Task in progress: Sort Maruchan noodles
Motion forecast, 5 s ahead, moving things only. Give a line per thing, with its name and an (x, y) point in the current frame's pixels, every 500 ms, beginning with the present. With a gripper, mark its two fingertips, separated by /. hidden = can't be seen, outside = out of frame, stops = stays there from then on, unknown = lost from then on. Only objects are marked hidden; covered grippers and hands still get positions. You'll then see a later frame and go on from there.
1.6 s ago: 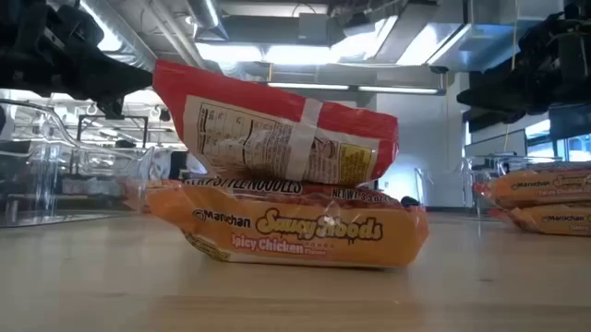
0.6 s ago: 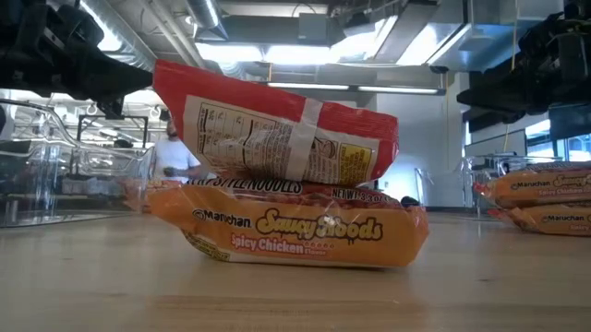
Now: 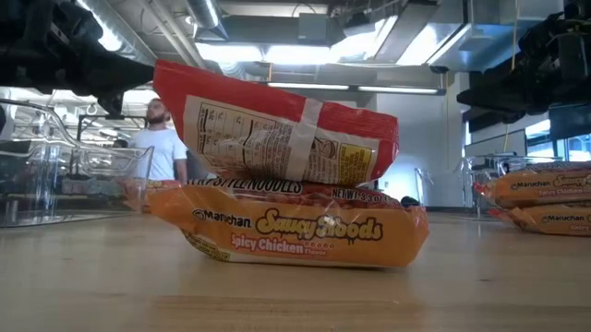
robot's left gripper: (155, 73)/(155, 72) (156, 34)/(156, 32) (179, 42)/(179, 41) (228, 54)/(229, 53) (282, 41)/(282, 40) (313, 48)/(314, 41) (322, 84)/(322, 85) (308, 145)/(305, 159) (298, 176)/(294, 197) (293, 181)/(291, 199) (293, 184)/(293, 186)

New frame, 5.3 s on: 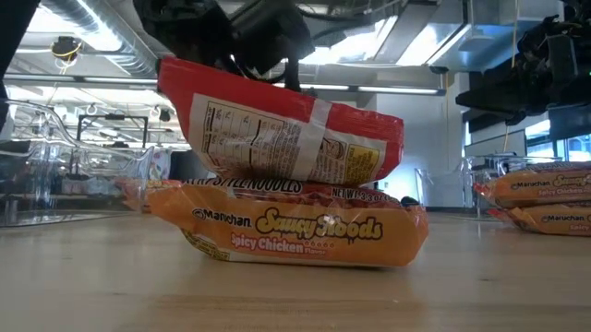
red beef ramen packet: hidden (312, 136) (316, 110) (321, 83) (323, 49) (332, 38) (342, 28) (342, 29) (343, 31) (352, 49) (360, 66)
robot's left gripper: (295, 182)/(295, 182) (305, 120)/(305, 120) (291, 105)/(291, 105) (306, 91)/(306, 91) (313, 45)/(313, 44) (319, 23)/(319, 22) (324, 10)/(324, 10) (324, 12)/(325, 11) (324, 13)/(325, 10) (299, 39)/(301, 25) (297, 31)/(299, 16)
robot's right gripper: (459, 99)/(458, 100) (459, 88)/(459, 89) (455, 81)/(454, 86) (425, 81)/(427, 88) (385, 86)/(387, 76) (357, 85)/(360, 85) (377, 48)/(361, 65) (371, 18)/(357, 36) (356, 20)/(349, 28) (360, 46)/(358, 48) (368, 86)/(367, 84)

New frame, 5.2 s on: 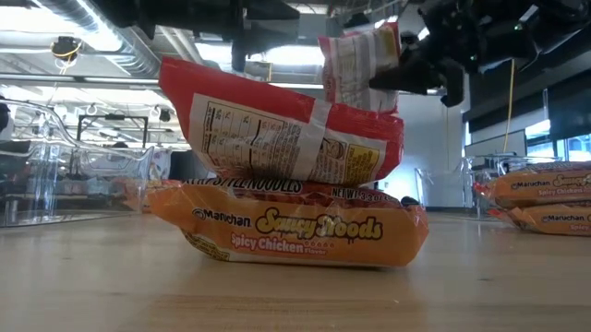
red beef ramen packet: (361, 70) (365, 41) (356, 25) (333, 19) (325, 8) (325, 8) (321, 9) (307, 26) (294, 72) (191, 74) (119, 77)
robot's left gripper: (296, 37)/(299, 16) (299, 74)/(306, 40) (318, 59)/(319, 20) (321, 45)/(320, 6) (321, 25)/outside (319, 13)/outside (314, 14)/outside (308, 6)/outside (291, 62)/(290, 55) (196, 60)/(194, 56) (125, 61)/(117, 57)
robot's right gripper: (368, 82)/(367, 79) (370, 50)/(369, 43) (358, 36)/(358, 28) (336, 30)/(335, 22) (335, 15)/(335, 7) (334, 20)/(335, 6) (347, 23)/outside (380, 39)/(381, 33) (420, 87)/(410, 95) (426, 110)/(415, 112) (423, 111)/(414, 112)

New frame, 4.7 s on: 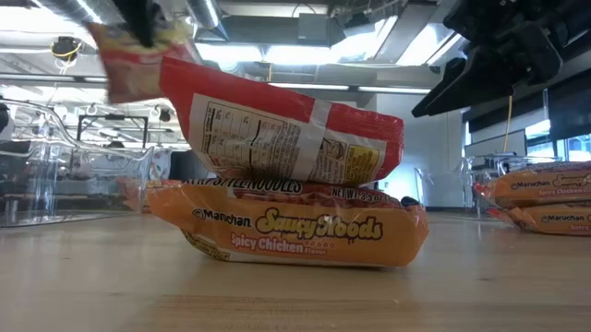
red beef ramen packet: (144, 58) (102, 89) (92, 131) (107, 155) (116, 173) (120, 178) (124, 182) stops
clear plastic bin: (63, 170) (63, 170) (63, 170) (66, 170) (77, 170) stops
robot's left gripper: (150, 52)/(147, 48) (112, 84)/(104, 80) (97, 125)/(87, 124) (120, 145)/(111, 145) (126, 160)/(118, 160) (132, 161)/(123, 161) (140, 155)/(127, 158) (146, 140)/(136, 143) (197, 96)/(197, 88) (216, 51)/(220, 27) (182, 41)/(189, 5)
robot's right gripper: (425, 112)/(414, 113) (423, 110)/(413, 112) (423, 111)/(413, 111) (423, 111)/(413, 111) (420, 107)/(410, 108) (422, 106)/(411, 108) (422, 105)/(411, 108) (421, 105)/(411, 107) (425, 98)/(411, 104) (438, 72)/(413, 94) (435, 97)/(399, 118)

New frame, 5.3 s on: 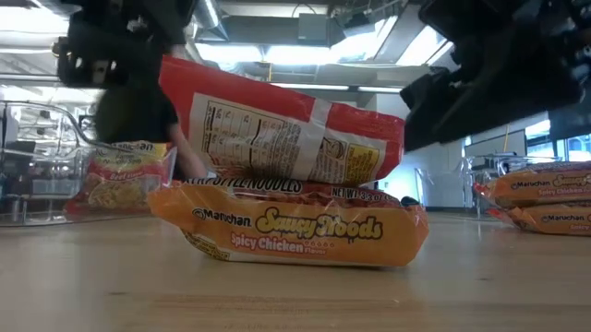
red beef ramen packet: (283, 128) (283, 128) (305, 136) (324, 129) (313, 129) (311, 133) (307, 132) (300, 133) (299, 141) (307, 127) (320, 69)
orange spicy chicken noodle packet: (288, 223) (288, 223) (285, 223) (256, 221) (218, 219) (215, 217) (210, 217) (203, 217) stops
robot's left gripper: (168, 82)/(181, 50) (183, 143)/(213, 100) (215, 183)/(251, 135) (249, 163)/(284, 116) (273, 151)/(307, 105) (280, 149)/(313, 103) (285, 137)/(320, 87) (270, 152)/(308, 105) (277, 141)/(299, 111) (289, 119)/(297, 105) (311, 62)/(311, 60)
robot's right gripper: (430, 141)/(393, 151) (419, 164)/(382, 165) (390, 134)/(360, 138) (371, 167)/(345, 165) (334, 166)/(323, 162) (328, 167)/(323, 161) (327, 167)/(323, 160) (315, 144)/(313, 143) (311, 138)/(310, 138) (351, 108)/(341, 109) (419, 69)/(392, 83)

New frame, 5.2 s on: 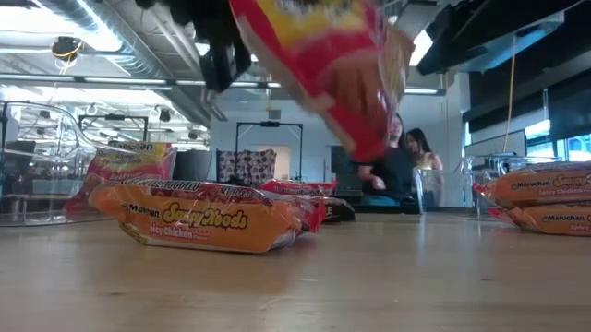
red beef ramen packet: (325, 46) (322, 44) (319, 42) (326, 54) (336, 69) (332, 65) (320, 49) (310, 39) (305, 31) (286, 20) (257, 5)
robot's left gripper: (309, 22)/(309, 19) (298, 6)/(297, 3) (301, 11)/(300, 9) (305, 10)/(305, 6) (311, 50)/(314, 6) (313, 57)/(320, 6) (313, 60)/(322, 10) (315, 60)/(324, 14) (317, 59)/(324, 25) (313, 37)/(315, 19) (214, 24)/(210, 10)
robot's right gripper: (457, 46)/(424, 69) outside outside/(352, 53) (367, 32)/(348, 57) (373, 63)/(357, 81) (381, 93)/(370, 107) (343, 38)/(336, 56) (333, 37)/(329, 56) (333, 36)/(328, 56) (337, 6)/(327, 46) outside/(379, 29)

